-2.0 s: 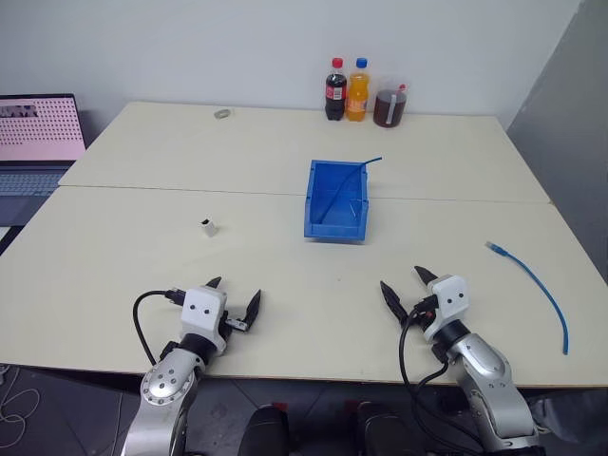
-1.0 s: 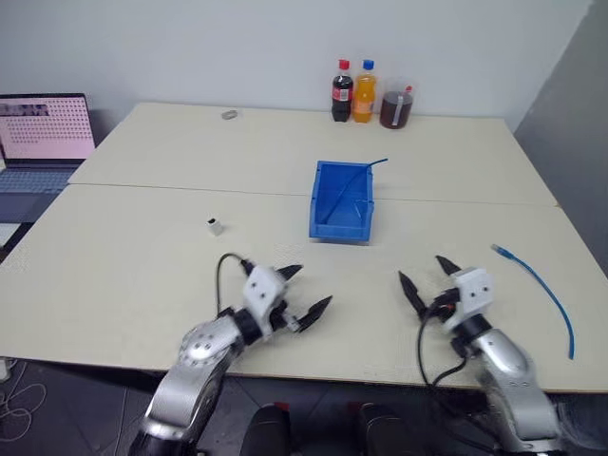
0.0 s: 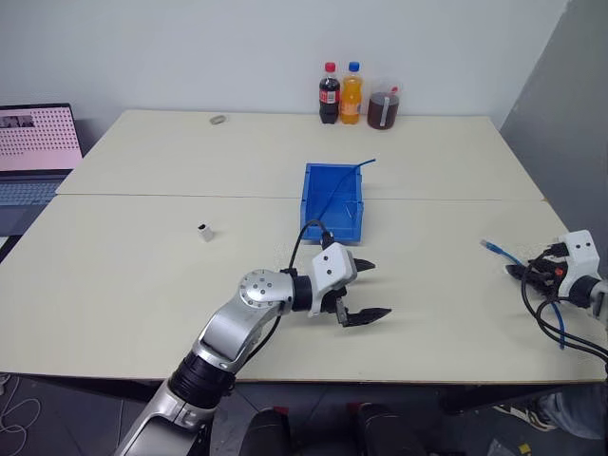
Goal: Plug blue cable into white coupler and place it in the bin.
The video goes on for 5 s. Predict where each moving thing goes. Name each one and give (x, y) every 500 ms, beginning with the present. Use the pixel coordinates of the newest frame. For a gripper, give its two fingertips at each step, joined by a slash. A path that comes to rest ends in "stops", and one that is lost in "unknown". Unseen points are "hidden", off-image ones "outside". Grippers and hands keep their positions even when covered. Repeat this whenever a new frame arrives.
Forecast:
blue network cable: (538, 284) (524, 282) (471, 276) (354, 277) (358, 277) (361, 276) (365, 278) (392, 214) (401, 216) (403, 220) (407, 216)
left gripper: (376, 266)/(392, 310) (367, 273)/(381, 317) (320, 294)/(333, 338) (252, 289)/(272, 320) (272, 270)/(290, 299) (297, 269)/(308, 294) (307, 284)/(310, 289) (322, 237)/(326, 243) (324, 240)/(328, 247) (325, 243)/(328, 249) (323, 246)/(327, 254)
right gripper: (505, 267)/(527, 261) (499, 265)/(502, 262) (431, 266)/(433, 260) (323, 277)/(323, 266) (330, 305)/(331, 267) (334, 310)/(345, 273) (337, 313)/(349, 276) (330, 298)/(348, 268) (328, 264)/(346, 243) (326, 250)/(336, 239) (323, 248)/(329, 242)

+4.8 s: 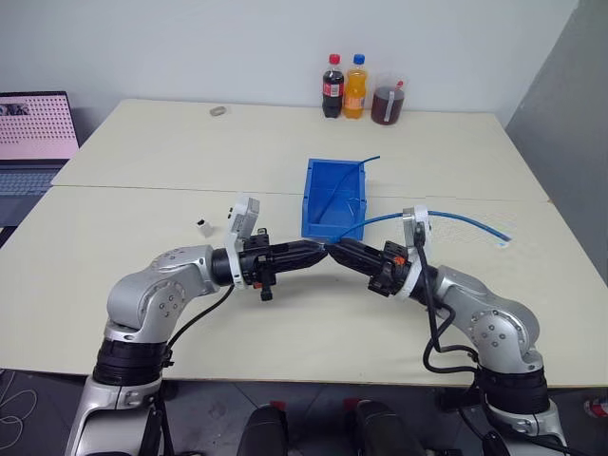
blue network cable: (409, 214) (405, 219) (406, 221) (406, 221) (407, 220) (410, 219) (411, 219) (411, 219) (422, 220) (430, 225) (415, 237)
white coupler: (204, 228) (204, 228) (205, 227) (208, 226) (211, 226) hidden hidden hidden hidden (265, 255) (318, 288)
left gripper: (324, 245)/(328, 252) (322, 247)/(326, 257) (283, 256)/(305, 274) (220, 255)/(259, 261) (186, 241)/(227, 235) (192, 231)/(227, 223) (198, 228)/(229, 219) (203, 228)/(223, 223) (219, 234)/(233, 234) (261, 253)/(272, 261) (319, 282)/(324, 298)
right gripper: (324, 246)/(331, 240) (321, 252)/(328, 245) (329, 251)/(334, 245) (332, 251)/(336, 246) (333, 251)/(337, 245) (335, 250)/(340, 245) (336, 250)/(341, 244) (336, 250)/(341, 244) (343, 251)/(348, 245) (348, 256)/(353, 250) (334, 273)/(339, 266)

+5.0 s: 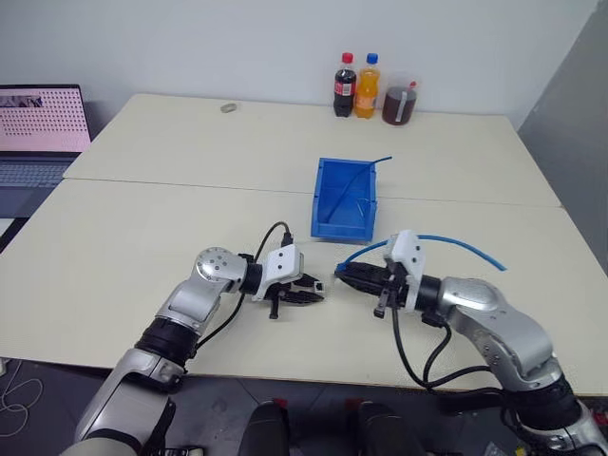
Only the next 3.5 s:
blue network cable: (415, 237) (383, 247) (382, 247) (373, 242) (373, 246) (378, 236) (390, 209) (402, 181)
white coupler: (318, 288) (318, 288) (319, 289) (320, 290) (319, 291) (322, 278) (333, 243) (344, 207)
left gripper: (319, 282)/(324, 298) (319, 282)/(325, 298) (320, 282)/(326, 299) (321, 284)/(326, 300) (320, 285)/(324, 302) (313, 275)/(321, 293) (299, 247)/(314, 272) (284, 219)/(306, 250)
right gripper: (334, 273)/(339, 266) (318, 284)/(323, 276) (320, 284)/(325, 277) (318, 286)/(323, 278) (317, 287)/(322, 280) (324, 272)/(331, 264) (344, 234)/(354, 224) (365, 195)/(378, 184)

